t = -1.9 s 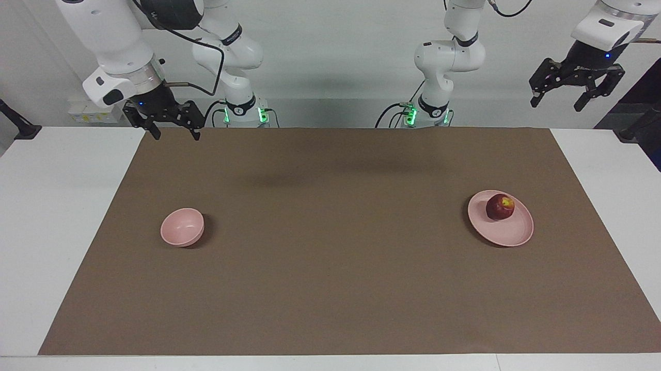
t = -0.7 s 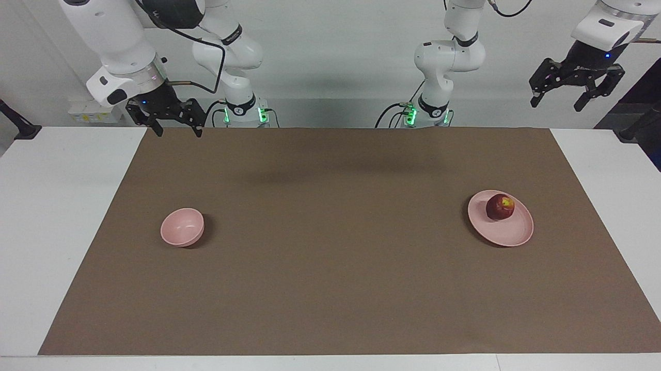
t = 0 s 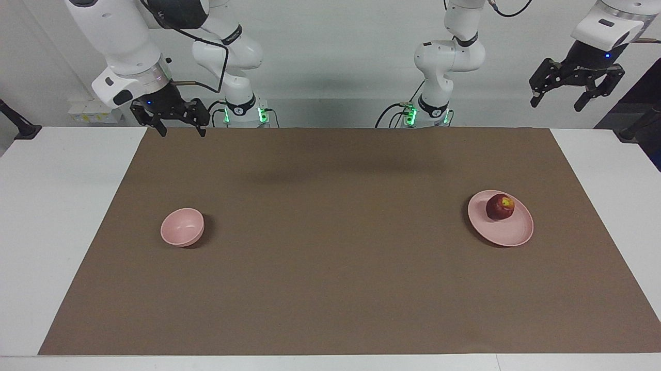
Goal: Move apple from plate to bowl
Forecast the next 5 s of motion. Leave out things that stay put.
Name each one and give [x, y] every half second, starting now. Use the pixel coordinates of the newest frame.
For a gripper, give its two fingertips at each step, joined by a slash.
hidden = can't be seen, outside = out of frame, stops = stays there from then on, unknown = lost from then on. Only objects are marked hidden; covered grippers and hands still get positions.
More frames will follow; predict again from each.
robot's left gripper: [536, 105]/[577, 108] [536, 105]/[577, 108] [536, 105]/[577, 108] [536, 105]/[577, 108] [536, 105]/[577, 108] [536, 105]/[577, 108] [536, 105]/[577, 108] [536, 105]/[577, 108] [534, 104]/[575, 108] [530, 110]/[570, 113] [523, 148]/[560, 153]
robot's right gripper: [166, 133]/[202, 133] [166, 132]/[202, 132] [166, 132]/[203, 133] [162, 132]/[198, 133] [162, 132]/[199, 133] [163, 132]/[199, 133] [164, 132]/[200, 133] [164, 131]/[200, 132] [164, 131]/[200, 131] [168, 132]/[204, 132] [205, 134]/[236, 137]

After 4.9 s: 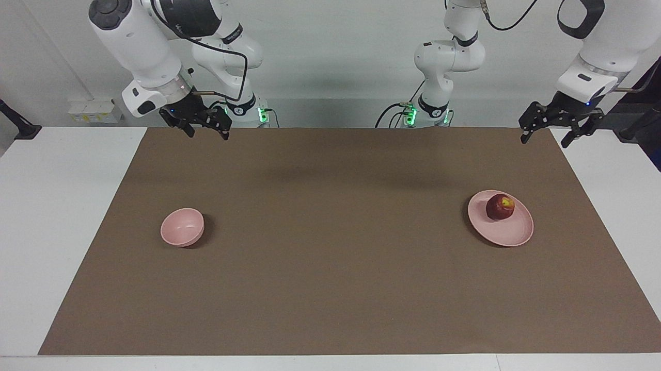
red apple: [500, 207] [500, 207] [500, 207] [500, 207] [501, 207] [484, 193] [464, 177] [423, 166] [396, 155] stops
robot's left gripper: [525, 142]/[563, 146] [513, 171]/[547, 176] [497, 192]/[528, 196] [490, 205]/[520, 209] [490, 206]/[514, 210] [493, 201]/[517, 205] [462, 173]/[483, 181] [419, 162]/[435, 172] [391, 149]/[405, 160] [388, 147]/[401, 159] [390, 152]/[403, 164]
robot's right gripper: [196, 134]/[227, 137] [241, 131]/[267, 138] [265, 129]/[287, 140] [284, 128]/[302, 144] [311, 133]/[324, 153] [330, 133]/[342, 154] [336, 133]/[345, 155] [345, 146]/[349, 172] [373, 169]/[376, 196] [379, 165]/[385, 189] [379, 155]/[388, 177]

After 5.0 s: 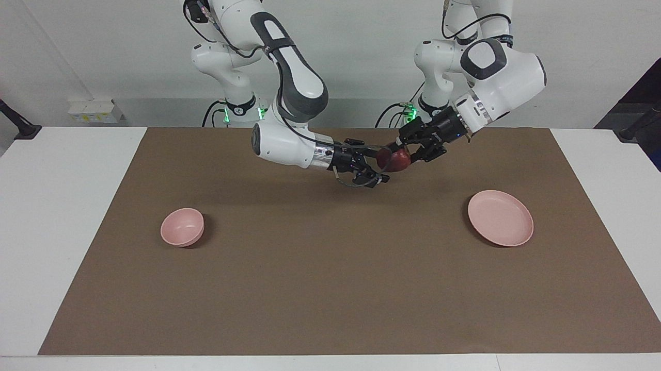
red apple: [393, 158] [389, 158] [385, 157] [386, 157] [364, 171] [316, 195] [274, 210] [225, 225] [186, 231] [179, 221] [177, 216]
robot's left gripper: [390, 152]/[404, 164] [385, 153]/[399, 164] [381, 152]/[395, 163] [381, 151]/[395, 162] [397, 152]/[422, 163] [452, 160]/[486, 164] [511, 123]/[552, 126] [516, 124]/[557, 128] [519, 121]/[561, 124] stops
robot's right gripper: [379, 155]/[388, 178] [381, 153]/[389, 176] [385, 149]/[392, 172] [386, 150]/[392, 169] [364, 166]/[370, 185] [313, 194]/[320, 210] [266, 210]/[280, 223] [217, 228]/[239, 234] [176, 235]/[202, 239] [171, 225]/[195, 229] [168, 219]/[191, 223]

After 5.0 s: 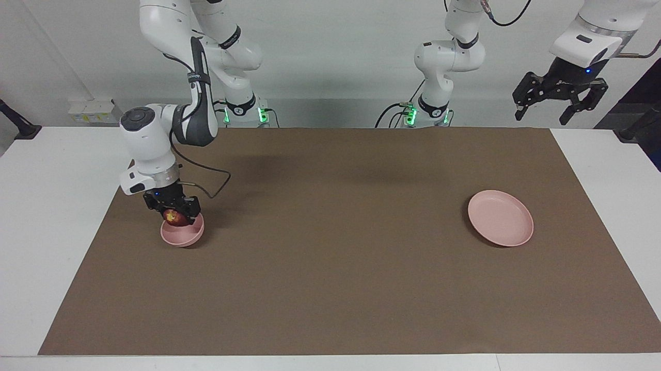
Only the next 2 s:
red apple: [177, 215] [180, 222] [184, 228] stops
robot's right gripper: [168, 219]/[191, 223] [169, 224]/[195, 228] [156, 219]/[187, 222] [145, 189]/[179, 192] [151, 139]/[187, 141]

